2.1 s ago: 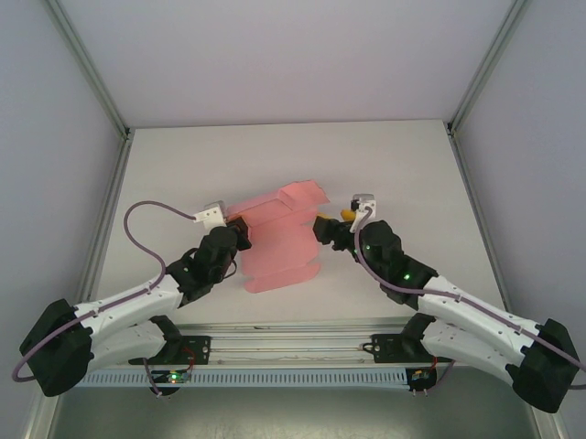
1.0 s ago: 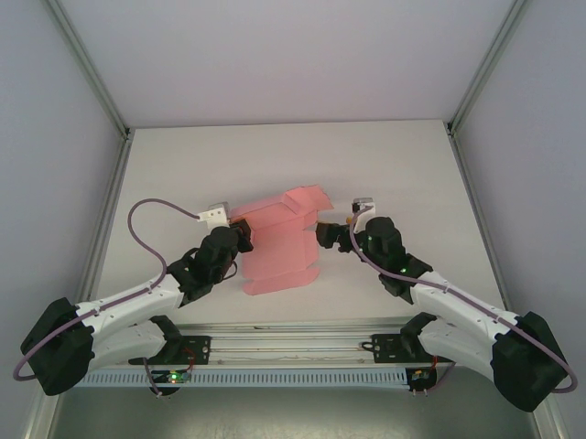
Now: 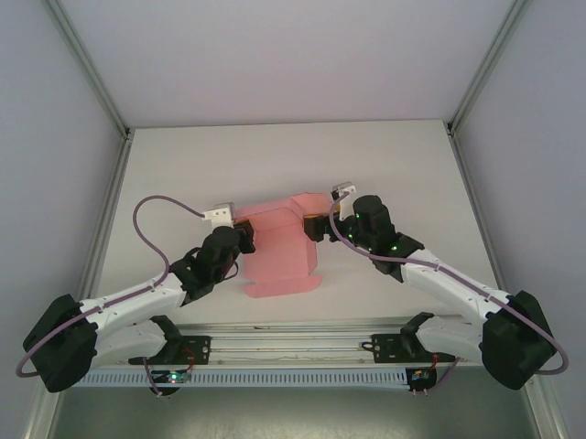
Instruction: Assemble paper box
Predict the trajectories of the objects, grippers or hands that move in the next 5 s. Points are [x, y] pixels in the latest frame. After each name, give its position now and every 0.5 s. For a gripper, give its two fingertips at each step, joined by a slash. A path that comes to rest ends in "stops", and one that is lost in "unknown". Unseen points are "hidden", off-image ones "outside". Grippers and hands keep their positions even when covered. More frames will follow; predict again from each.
pink paper box: [279, 243] [276, 246] [274, 244] [275, 247] [277, 243] [277, 242] [276, 246] [273, 248] [272, 250] [266, 254] [263, 241]
robot's left gripper: [247, 221]/[249, 221] [245, 223]/[247, 223] [242, 223]/[243, 223] [243, 224]/[245, 224] [246, 222]/[247, 221] [243, 222]/[245, 221] [243, 222]/[245, 222] [244, 223]/[246, 223] [246, 223]/[247, 222] [244, 224]/[246, 223] [232, 220]/[233, 219]
robot's right gripper: [306, 215]/[334, 205] [295, 222]/[322, 211] [290, 220]/[312, 214] [292, 222]/[316, 215] [299, 220]/[328, 209] [335, 204]/[364, 194] [340, 194]/[363, 189] [317, 212]/[334, 202] [303, 222]/[318, 209] [285, 231]/[297, 219] [308, 225]/[330, 213]

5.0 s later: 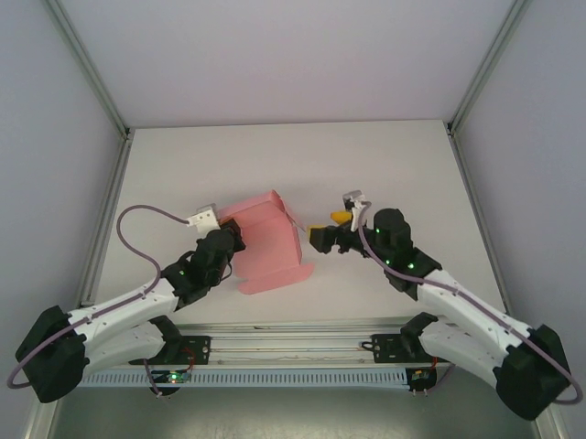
pink paper box: [263, 241] [262, 241] [265, 238] [269, 234] [274, 238] [281, 242] [284, 241] [286, 239] [289, 239] [293, 238] [297, 235]
robot's left gripper: [231, 220]/[233, 219] [230, 221]/[232, 220] [228, 217]/[229, 217] [233, 212]/[234, 211] [240, 215]/[241, 215] [251, 217]/[253, 217] [254, 217]/[256, 217] [257, 215]/[259, 215] [262, 216]/[263, 216] [262, 219]/[263, 219] [258, 215]/[260, 214]
robot's right gripper: [308, 225]/[330, 214] [293, 248]/[307, 238] [305, 238]/[305, 237] [308, 229]/[310, 231] [341, 208]/[368, 204] [318, 218]/[338, 203] [305, 230]/[318, 214] [303, 217]/[321, 202] [306, 211]/[319, 200] [310, 201]/[311, 201] [313, 193]/[313, 193]

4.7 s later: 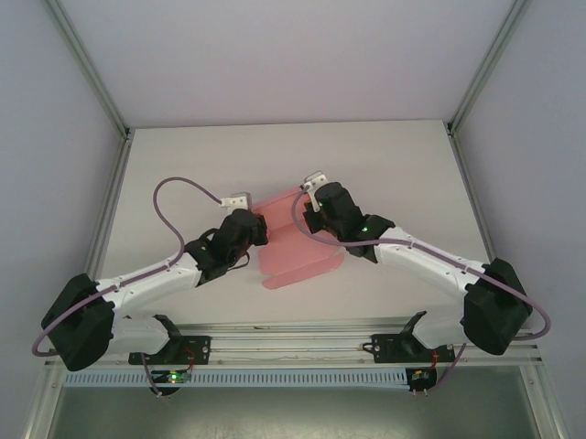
pink paper box: [295, 237] [298, 233] [302, 230] [303, 233] [294, 237] [288, 244] [284, 251] [276, 253] [278, 247] [292, 244] [292, 242]
robot's left gripper: [261, 218]/[262, 217] [257, 215]/[259, 215] [261, 213]/[263, 213] [265, 219]/[267, 219] [259, 219]/[260, 219] [255, 222]/[257, 222] [267, 216]/[269, 217] [284, 213]/[284, 214] [290, 214]/[290, 216] [302, 216]/[302, 228] [311, 179]/[318, 212]
robot's right gripper: [312, 198]/[312, 198] [313, 190]/[314, 190] [320, 185]/[320, 185] [317, 197]/[320, 196] [308, 206]/[322, 197] [302, 208]/[324, 195] [338, 221]/[365, 212] [341, 223]/[369, 217] [356, 220]/[386, 221] [362, 220]/[393, 222] [355, 224]/[386, 222]

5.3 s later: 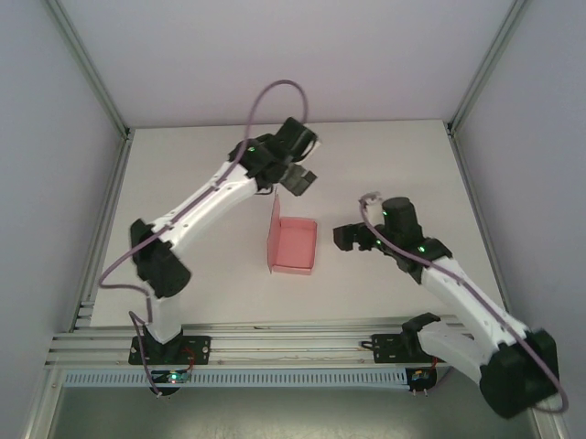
pink paper box: [292, 242] [292, 242] [294, 234] [296, 225] [299, 217] [299, 216] [299, 216] [299, 216] [300, 214] stops
robot's left gripper: [275, 151]/[303, 175] [209, 204]/[246, 210] [207, 215]/[243, 218] [203, 216]/[239, 217] [215, 217]/[250, 220] [236, 196]/[267, 207] [257, 186]/[277, 205] [270, 192]/[277, 202] [268, 196]/[271, 200] [274, 195]/[274, 195] [278, 192]/[278, 192]
robot's right gripper: [336, 228]/[365, 220] [296, 221]/[317, 203] [300, 223]/[305, 219] [320, 225]/[320, 225] [322, 236]/[333, 236] [319, 200]/[350, 189] [316, 198]/[336, 175] [327, 194]/[333, 187] [331, 193]/[332, 192] [332, 197]/[332, 197] [326, 198]/[326, 198]

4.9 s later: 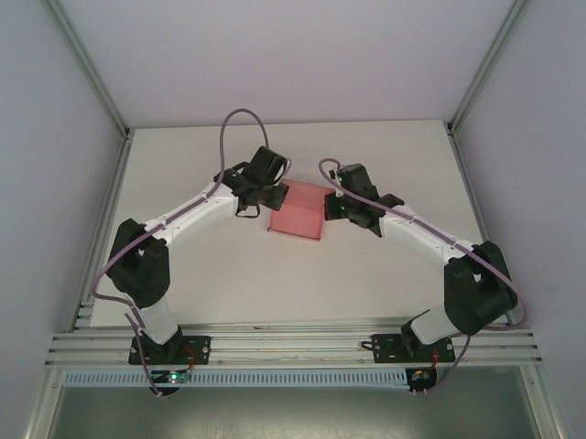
pink paper box: [300, 209] [300, 208] [300, 208] [300, 212] [299, 225] [297, 237] [296, 247] [294, 251] [291, 254] stops
robot's left gripper: [278, 191]/[278, 191] [278, 190]/[278, 190] [278, 195]/[279, 195] [279, 199]/[280, 199] [276, 221]/[279, 221] [267, 225]/[297, 233] [250, 222]/[282, 224] [245, 240]/[273, 231] [259, 246]/[276, 236] [260, 248]/[270, 243] [262, 244]/[271, 241]
robot's right gripper: [328, 199]/[328, 199] [323, 192]/[323, 192] [323, 195]/[323, 195] [321, 201]/[321, 201] [323, 215]/[323, 215] [321, 225]/[321, 225] [321, 232]/[321, 232] [322, 238]/[322, 238] [314, 247]/[316, 247] [313, 260]/[321, 258] [300, 277]/[326, 264]

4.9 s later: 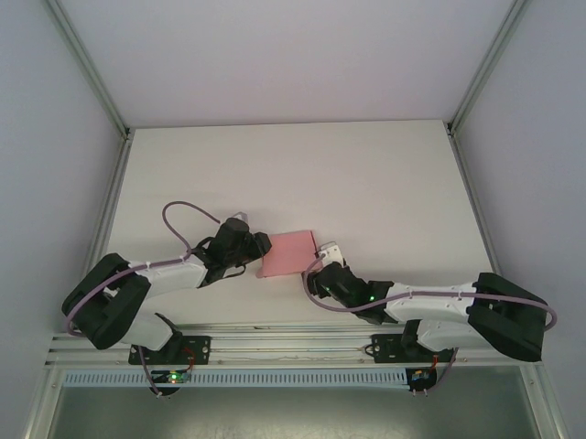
pink paper box: [288, 253] [289, 254] [290, 256] [291, 257] [293, 259] [294, 259] [292, 258] [295, 253] [302, 247] [315, 248] [316, 251]
robot's left gripper: [262, 245]/[270, 241] [263, 244]/[271, 241] [264, 243]/[273, 240] [264, 243]/[272, 240] [266, 243]/[271, 241] [269, 244]/[270, 243] [268, 244]/[269, 244] [264, 244]/[274, 240] [270, 221]/[295, 242] [291, 242]/[302, 277] [295, 235]/[301, 265]
robot's right gripper: [305, 270]/[325, 262] [301, 278]/[327, 261] [310, 246]/[339, 239] [307, 251]/[321, 249] [308, 248]/[325, 247] [307, 248]/[327, 250] [306, 257]/[321, 260] [307, 253]/[316, 256] [319, 246]/[327, 251] [330, 246]/[335, 255] [330, 251]/[335, 262]

